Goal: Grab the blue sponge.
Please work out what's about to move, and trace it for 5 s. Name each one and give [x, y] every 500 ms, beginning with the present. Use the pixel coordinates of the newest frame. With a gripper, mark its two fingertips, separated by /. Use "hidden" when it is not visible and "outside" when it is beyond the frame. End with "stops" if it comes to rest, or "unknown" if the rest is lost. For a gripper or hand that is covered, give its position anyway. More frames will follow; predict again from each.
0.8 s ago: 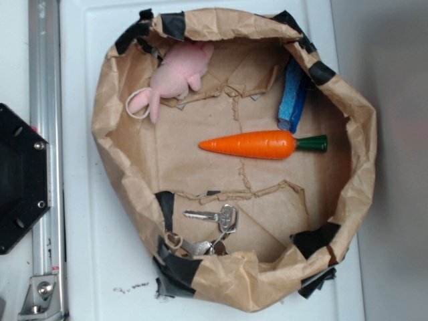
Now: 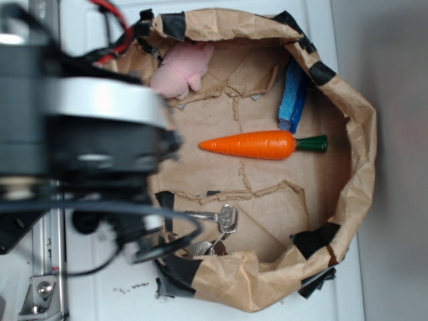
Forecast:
blue sponge: [293, 95] [293, 95] [293, 95] hidden hidden hidden [296, 84] [296, 84] [296, 84] [298, 82] [299, 78]
orange toy carrot: [263, 144] [263, 144] [263, 144] [264, 148] [262, 156] [256, 168] [251, 183] [248, 171] [246, 164] hidden [235, 140]
robot's right gripper: [116, 108]/[147, 185] [192, 92]/[240, 136] [227, 70]/[281, 98] [267, 81]/[321, 102] [276, 85]/[323, 105] [261, 99]/[284, 109] [233, 122]/[246, 130] [229, 120]/[250, 132] [248, 92]/[284, 109] [252, 70]/[300, 89] [248, 55]/[303, 74]

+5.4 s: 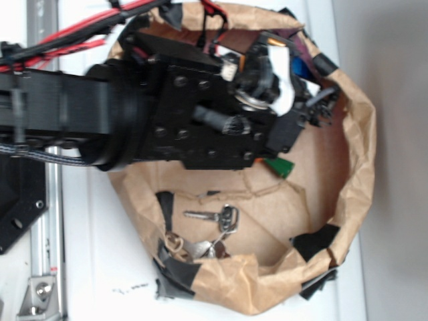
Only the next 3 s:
robot's right gripper: [245, 48]/[302, 65] [251, 54]/[307, 72] [271, 59]/[325, 74] [255, 66]/[307, 80] [256, 66]/[291, 76] [258, 71]/[287, 80] [238, 84]/[263, 107]

